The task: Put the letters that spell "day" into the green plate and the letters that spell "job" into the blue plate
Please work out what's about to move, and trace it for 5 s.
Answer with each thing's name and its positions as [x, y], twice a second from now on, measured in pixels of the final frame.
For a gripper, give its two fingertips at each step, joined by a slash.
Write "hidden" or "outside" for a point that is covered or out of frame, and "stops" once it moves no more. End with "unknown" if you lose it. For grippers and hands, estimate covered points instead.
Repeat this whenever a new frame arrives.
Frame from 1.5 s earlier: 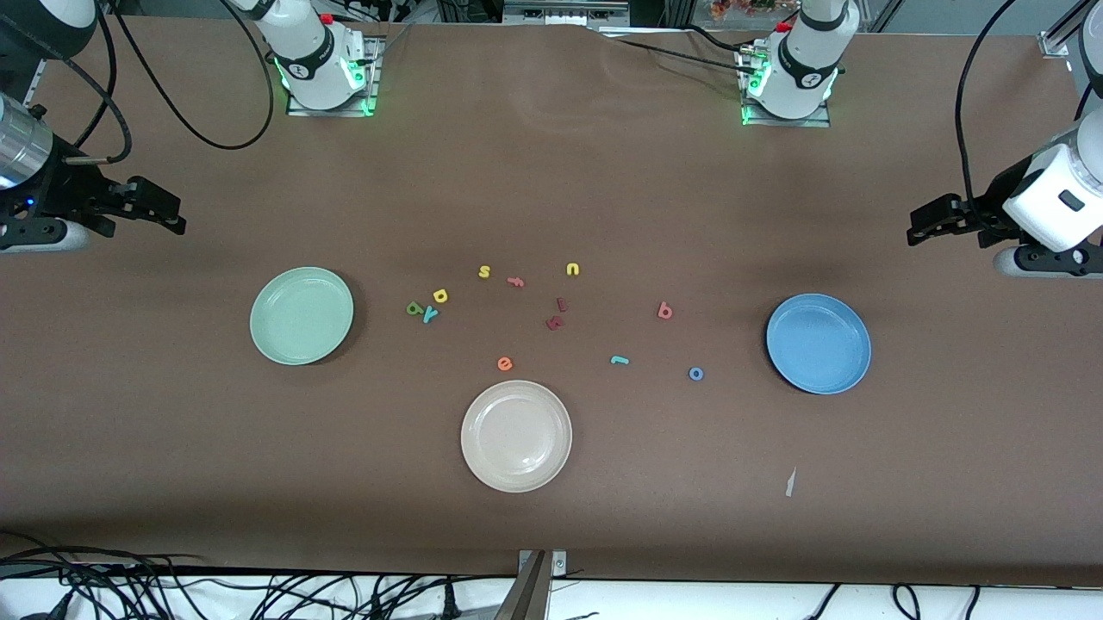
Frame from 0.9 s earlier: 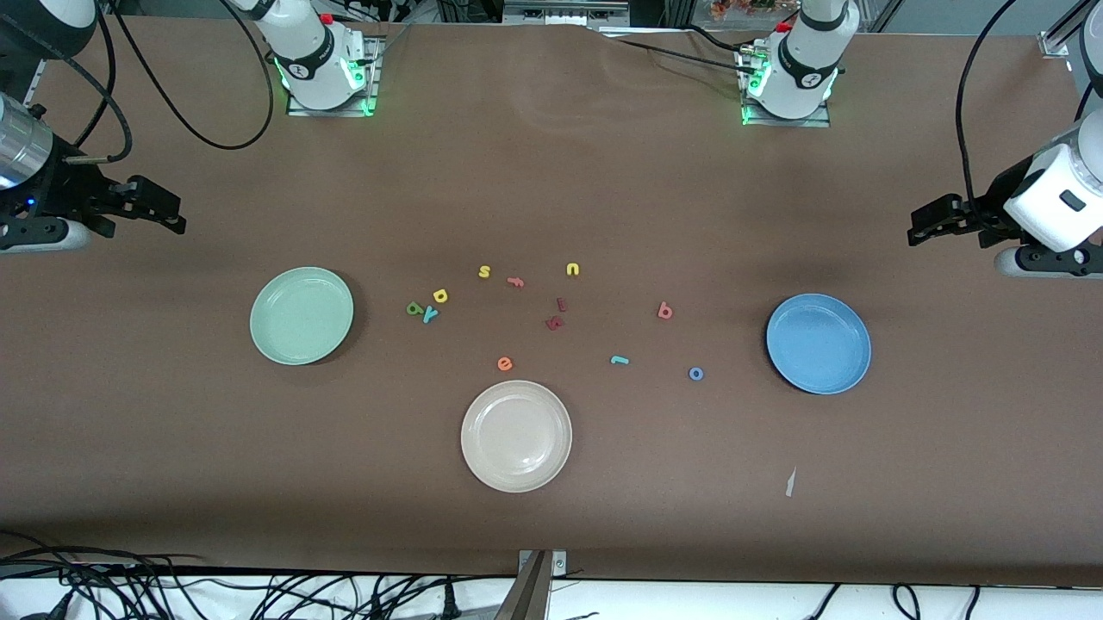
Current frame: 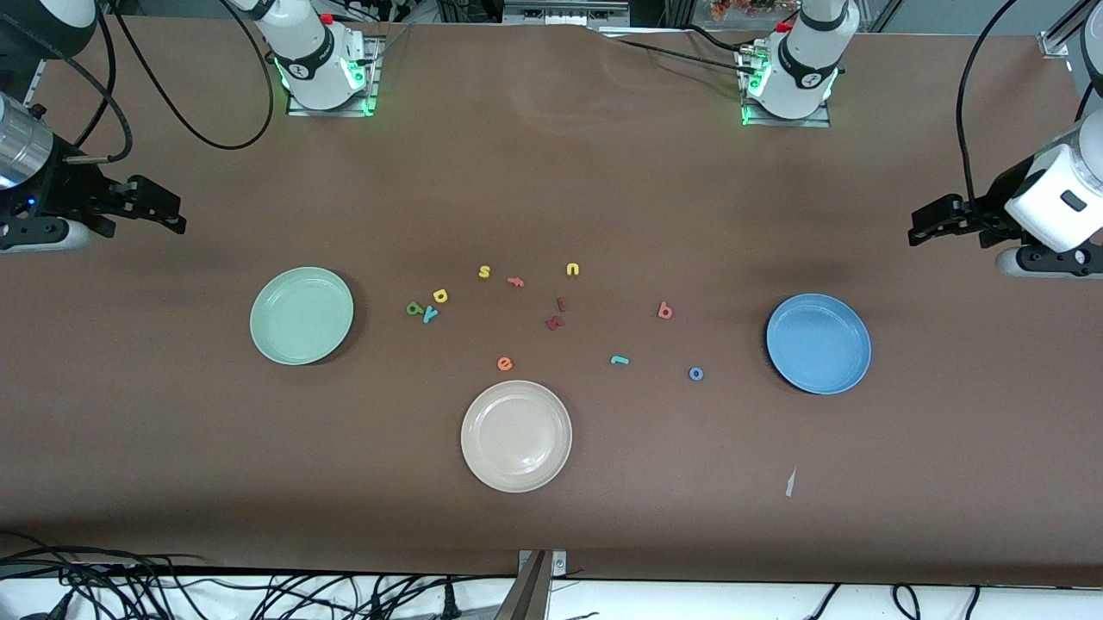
robot's left gripper: [912, 239]/[977, 241] [912, 239]/[977, 241] [912, 239]/[977, 241] [912, 240]/[977, 242] [912, 240]/[977, 242] [912, 241]/[977, 242] [911, 241]/[976, 243] [908, 244]/[973, 245] [908, 244]/[973, 246] [902, 248]/[966, 250] [797, 298]/[852, 307]
robot's right gripper: [117, 232]/[181, 228] [118, 232]/[182, 228] [118, 232]/[182, 228] [118, 232]/[182, 228] [118, 232]/[182, 228] [118, 232]/[182, 228] [118, 232]/[182, 228] [118, 232]/[182, 228] [118, 232]/[182, 228] [120, 231]/[184, 227] [163, 240]/[225, 237]

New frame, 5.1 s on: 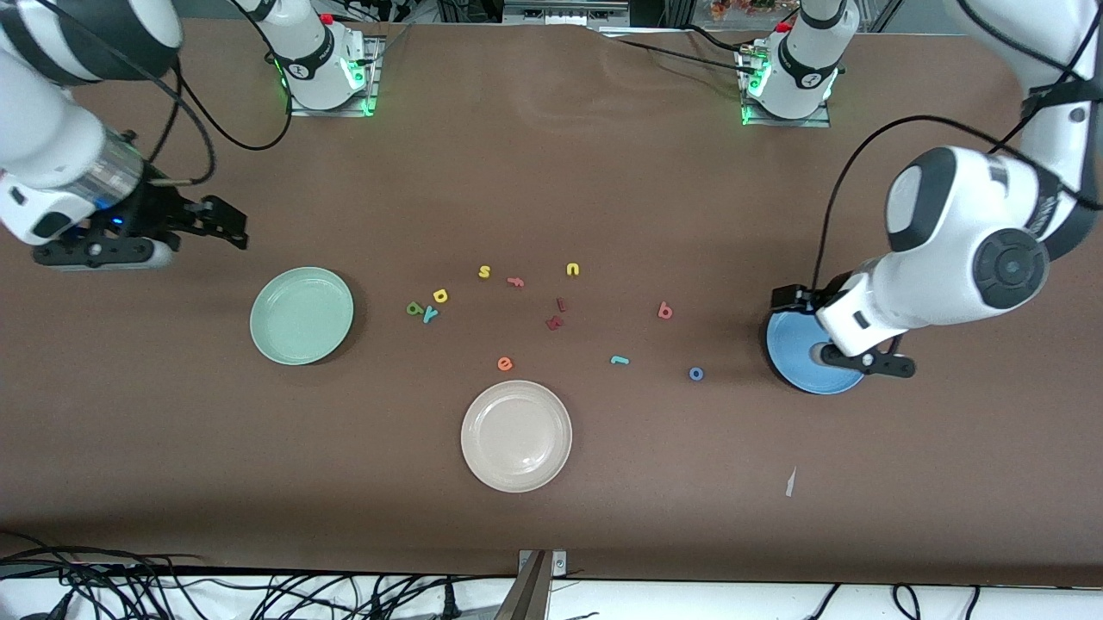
red letter b: [665, 312] hidden hidden hidden hidden hidden hidden hidden hidden hidden [822, 353]
robot's left gripper: [777, 306]/[830, 316] [685, 328]/[734, 337] [654, 318]/[698, 325] [652, 316]/[687, 321] [650, 313]/[674, 316] [659, 316]/[672, 317] [750, 327]/[765, 330] [811, 343]/[832, 350] [765, 361]/[813, 371] [699, 371]/[745, 371] [680, 379]/[720, 375]
robot's right gripper: [181, 246]/[242, 244] [280, 271]/[335, 276] [337, 290]/[384, 303] [371, 295]/[411, 314] [378, 294]/[415, 313] [393, 296]/[427, 314] [390, 299]/[423, 316] [381, 300]/[413, 319] [389, 300]/[419, 318] [396, 301]/[423, 317] [404, 308]/[420, 317]

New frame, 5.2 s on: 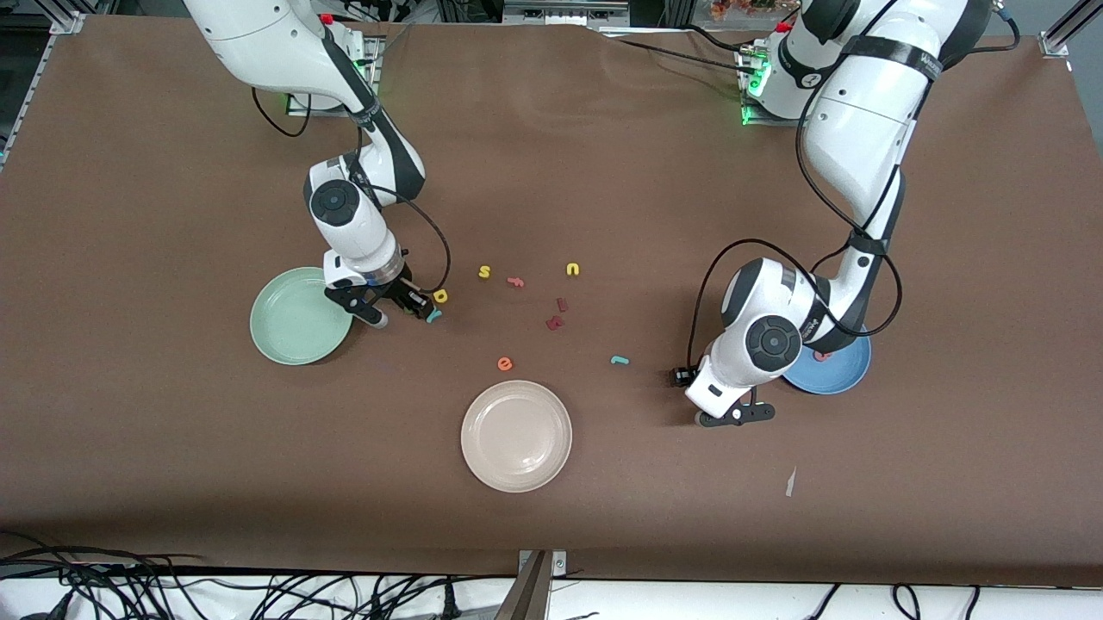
robot's left gripper: [680, 381]/[716, 376] [683, 378]/[702, 376] [685, 378]/[698, 375] [706, 379]/[720, 377] [788, 366]/[802, 368] [794, 343]/[821, 352] [755, 351]/[802, 348] [690, 356]/[731, 335] [633, 369]/[661, 332] [618, 376]/[631, 334] [618, 381]/[625, 345]
robot's right gripper: [405, 308]/[420, 317] [403, 308]/[416, 316] [372, 305]/[388, 313] [298, 316]/[316, 321] [288, 311]/[321, 322] [360, 301]/[390, 316] [402, 307]/[429, 324] [415, 309]/[440, 325] [418, 312]/[440, 326] [426, 311]/[444, 321] [429, 313]/[440, 320]

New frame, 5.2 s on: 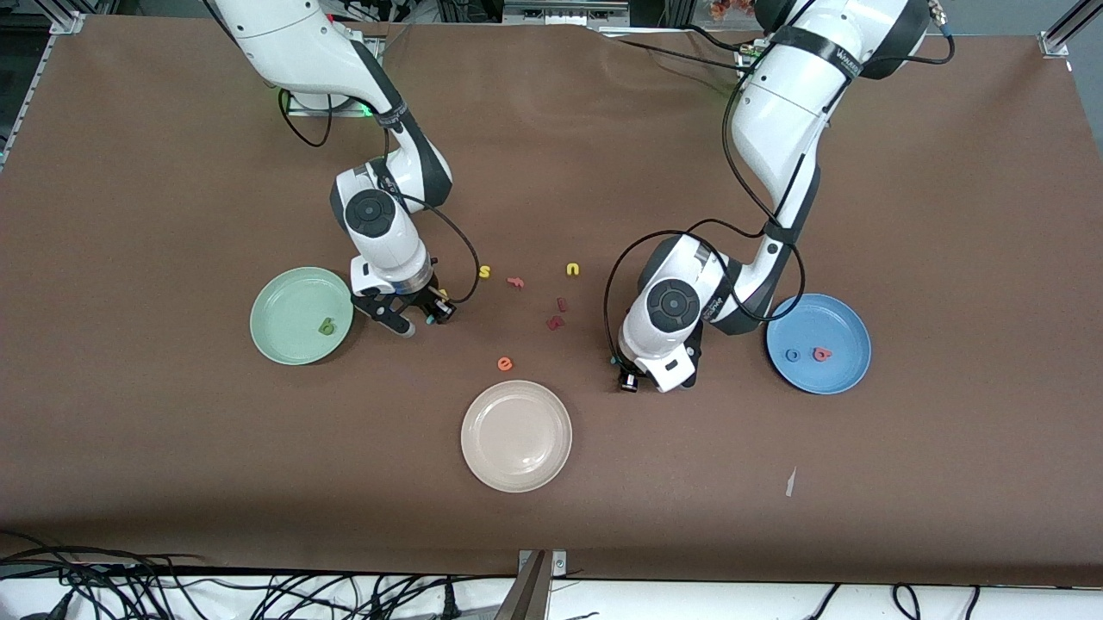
teal letter y: [433, 313] [378, 313] hidden [319, 310] hidden hidden [319, 310] stops
teal letter j: [619, 360] [617, 363] [618, 366] hidden hidden hidden [800, 338] stops
robot's left gripper: [620, 378]/[625, 351] [620, 371]/[621, 361] [621, 370]/[622, 365] [658, 355]/[662, 351] [754, 349]/[760, 347] [809, 345]/[814, 345] [815, 347]/[853, 347] [852, 340]/[906, 335] [897, 326]/[952, 315] [934, 266]/[998, 257] [915, 247]/[977, 241]
robot's right gripper: [430, 315]/[439, 321] [376, 309]/[387, 314] [289, 306]/[302, 309] [286, 302]/[307, 307] [322, 295]/[354, 306] [401, 291]/[428, 307] [424, 290]/[448, 307] [428, 288]/[449, 303] [432, 293]/[445, 302] [430, 296]/[441, 304] [355, 293]/[369, 300]

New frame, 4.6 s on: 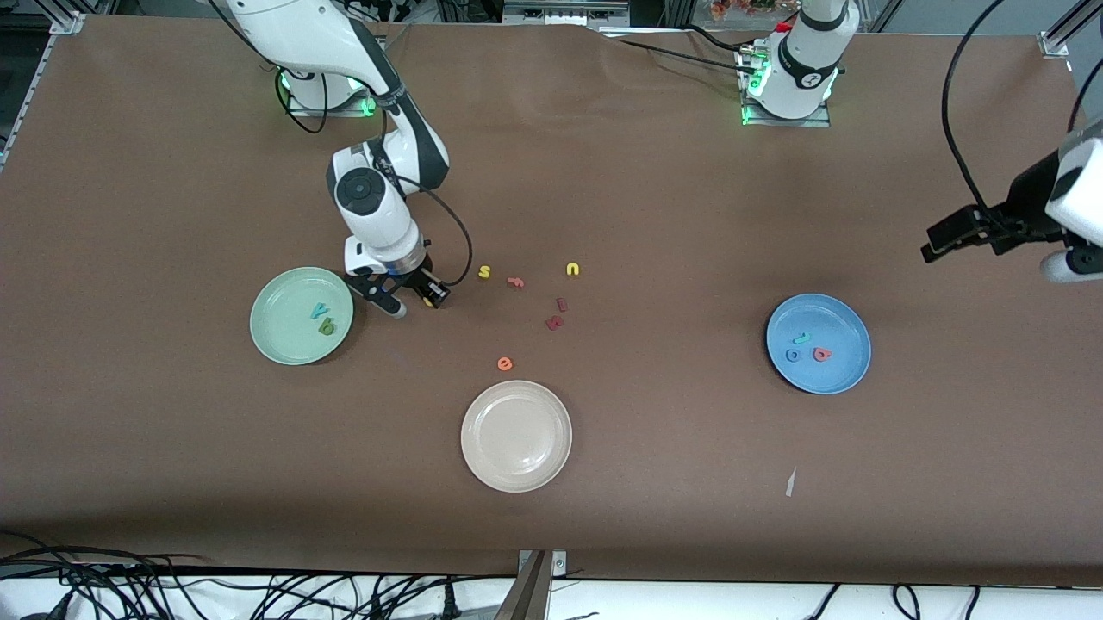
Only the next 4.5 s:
yellow letter a: [429, 301] hidden hidden [309, 298] stops
robot's right gripper: [426, 297]/[438, 305] [337, 293]/[352, 299] [275, 289]/[297, 295] [252, 280]/[295, 290] [217, 276]/[267, 281] [172, 246]/[229, 248] [169, 246]/[230, 248] [179, 243]/[242, 241] [160, 228]/[225, 227] [155, 230]/[220, 230]

